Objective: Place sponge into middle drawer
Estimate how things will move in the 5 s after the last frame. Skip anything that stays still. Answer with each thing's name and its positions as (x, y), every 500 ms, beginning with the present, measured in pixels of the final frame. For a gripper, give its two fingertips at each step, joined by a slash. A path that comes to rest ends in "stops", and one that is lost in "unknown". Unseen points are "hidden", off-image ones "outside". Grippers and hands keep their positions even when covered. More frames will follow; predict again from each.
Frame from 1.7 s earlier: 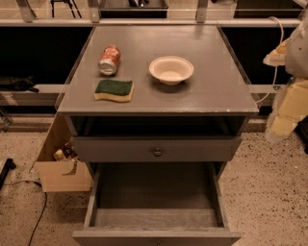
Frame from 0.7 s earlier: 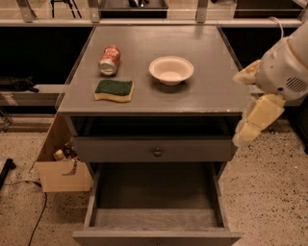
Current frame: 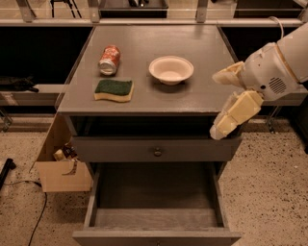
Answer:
robot gripper: (215, 136)/(213, 77) (207, 118)/(213, 62) (191, 86)/(204, 35) (177, 59)/(194, 9) (171, 56)/(189, 7) (159, 59)/(177, 11) (138, 66)/(155, 19) (122, 75)/(136, 30) (116, 100)/(129, 56) (114, 98)/(127, 55) (114, 99)/(127, 57)

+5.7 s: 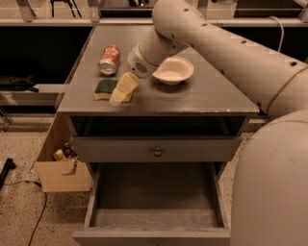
green and yellow sponge: (114, 91) (114, 90) (115, 89) (115, 89) (122, 88) (135, 86) (156, 85) (177, 92) (196, 138) (188, 140) (176, 147)
robot gripper: (114, 103)/(128, 61) (114, 101)/(126, 65) (115, 95)/(121, 77) (115, 95)/(121, 77) (121, 93)/(128, 76) (135, 91)/(142, 73) (155, 91)/(164, 73) (177, 98)/(187, 79) (195, 146)/(208, 126) (187, 148)/(200, 128) (175, 153)/(187, 135)

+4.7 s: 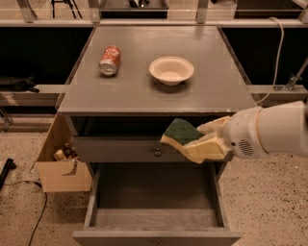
green and yellow sponge: (186, 141) (174, 154) (170, 175) (169, 175) (168, 172) (172, 173) (174, 174) (172, 177) (169, 183) (166, 188) (165, 189)
robot gripper: (184, 148)/(197, 129) (173, 160)/(185, 142) (169, 181)/(180, 165) (167, 181)/(178, 165) (167, 178)/(178, 164) (170, 178)/(182, 165) (172, 179)/(183, 167) (170, 181)/(182, 169) (166, 187)/(177, 176) (163, 192)/(173, 181) (162, 192)/(173, 182)

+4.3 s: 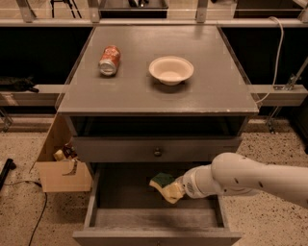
green and yellow sponge: (166, 188) (165, 189) (164, 190) (163, 190) (163, 188) (163, 188) (167, 189) (171, 190) (167, 194) (162, 200) (160, 202)
robot gripper: (164, 191)/(174, 181) (163, 192)/(173, 182) (162, 193)/(172, 183) (161, 193)/(171, 183) (160, 191)/(170, 182) (161, 190)/(171, 181) (164, 191)/(173, 182) (167, 193)/(176, 183) (163, 197)/(172, 187) (157, 204)/(165, 193) (155, 206)/(163, 195)

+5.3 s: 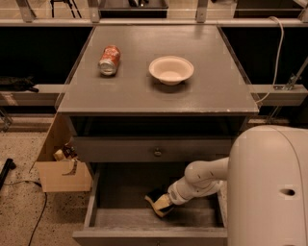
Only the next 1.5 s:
robot gripper: (155, 206)/(163, 195) (155, 206)/(163, 195) (151, 208)/(164, 191) (147, 210)/(165, 187)

